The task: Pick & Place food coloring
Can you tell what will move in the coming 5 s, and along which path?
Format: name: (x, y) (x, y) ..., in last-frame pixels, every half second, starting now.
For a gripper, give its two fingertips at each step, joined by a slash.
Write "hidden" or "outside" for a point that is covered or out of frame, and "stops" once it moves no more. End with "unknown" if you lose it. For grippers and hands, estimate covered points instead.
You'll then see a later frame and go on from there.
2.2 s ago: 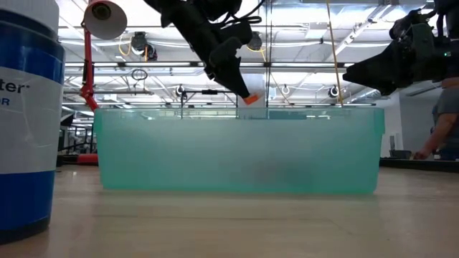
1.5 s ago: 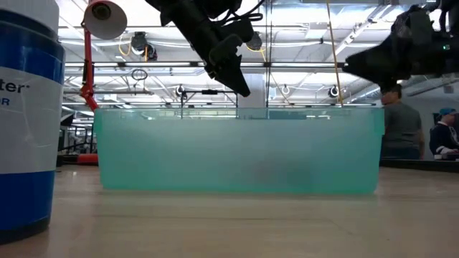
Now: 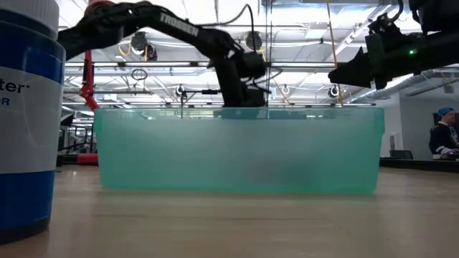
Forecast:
robot's left gripper: (240, 139)/(250, 139) (242, 157)/(253, 159) (244, 157)/(252, 158) (242, 158)/(253, 158) (244, 158)/(254, 157) (244, 160)/(250, 159) (259, 109)/(262, 105) (238, 32)/(235, 22) (208, 35)/(205, 27) (193, 38)/(190, 31) (189, 37)/(186, 30)
robot's right gripper: (328, 68)/(331, 71) (328, 66)/(331, 70) (328, 66)/(331, 69) (328, 65)/(331, 69) (328, 65)/(331, 68) (326, 58)/(328, 63) (315, 50)/(318, 54) (276, 80)/(280, 82) (256, 128)/(261, 129) (251, 137)/(256, 139) (206, 91)/(211, 97)

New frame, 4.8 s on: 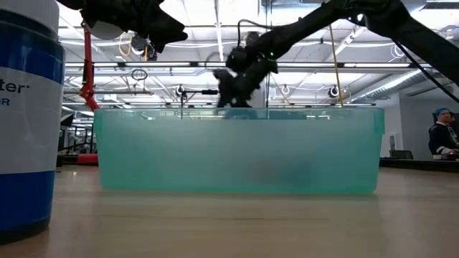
robot's right gripper: (221, 116)/(226, 121) (233, 119)/(238, 121) (262, 131)/(262, 131) (259, 133)/(259, 133) (265, 135)/(265, 135) (242, 105)/(242, 105) (244, 73)/(244, 73) (285, 133)/(285, 133) (262, 146)/(262, 146) (248, 150)/(248, 150) (255, 155)/(255, 155)

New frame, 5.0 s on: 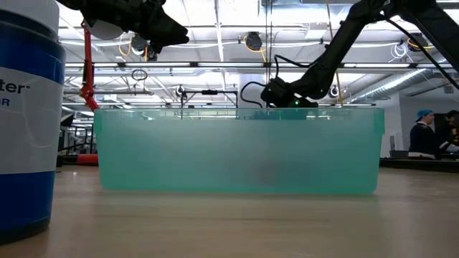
robot's right gripper: (255, 155)/(255, 155) (251, 148)/(253, 148) (259, 152)/(263, 151) (260, 155)/(263, 154) (258, 154)/(261, 153) (258, 153)/(262, 152) (258, 155)/(261, 154) (258, 155)/(262, 155) (255, 154)/(259, 153) (255, 158)/(260, 157) (254, 157)/(257, 157)

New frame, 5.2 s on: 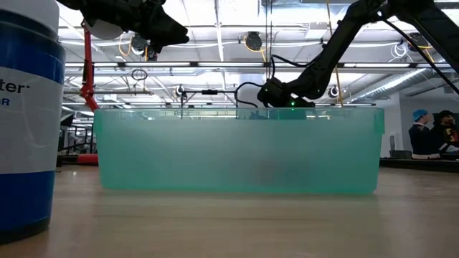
yellow food coloring bottle: hidden hidden hidden (249, 53) (248, 45) (248, 44) (248, 43) (248, 42) hidden hidden hidden
robot's left gripper: (190, 40)/(189, 33) (190, 40)/(189, 33) (196, 51)/(195, 44) (218, 43)/(215, 35) (239, 43)/(236, 34) (244, 39)/(243, 29) (247, 39)/(246, 30) (247, 40)/(246, 30) (247, 36)/(246, 30) (226, 47)/(225, 44) (189, 93)/(189, 91)
robot's right gripper: (255, 157)/(257, 157) (251, 147)/(252, 147) (250, 96)/(251, 97) (255, 46)/(255, 48) (254, 43)/(254, 45) (254, 42)/(254, 44) (253, 41)/(253, 43) (253, 39)/(253, 41) (253, 38)/(253, 40) (252, 34)/(252, 38) (252, 34)/(252, 39)

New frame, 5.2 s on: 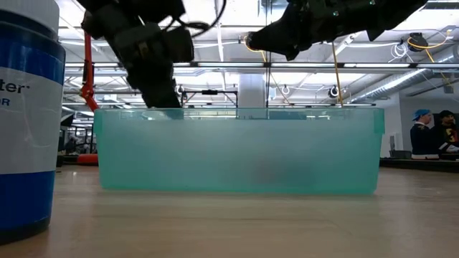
translucent teal plastic bin: (240, 150) (235, 150) (231, 150) (227, 150) stops
robot's left gripper: (187, 119)/(187, 117) (188, 155)/(188, 153) (188, 95)/(186, 84) (138, 116)/(140, 114) (133, 134)/(137, 133) (137, 133)/(141, 132) (139, 150)/(144, 150) (141, 159)/(146, 158) (139, 159)/(143, 159) (146, 142)/(147, 141) (177, 72)/(177, 70)
robot's right gripper: (252, 34)/(252, 38) (252, 33)/(252, 38) (253, 38)/(253, 42) (276, 51)/(276, 52) (334, 55)/(333, 58) (343, 71)/(343, 73) stops

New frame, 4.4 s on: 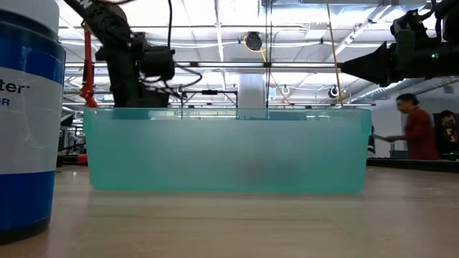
robot's left gripper: (143, 152)/(144, 152) (174, 81)/(174, 79) (170, 110)/(169, 108) (158, 162)/(158, 162) (174, 93)/(176, 85) (159, 114)/(164, 114) (150, 147)/(154, 148) (148, 157)/(153, 157) (151, 157)/(155, 157) (153, 156)/(157, 157) (157, 156)/(158, 156)

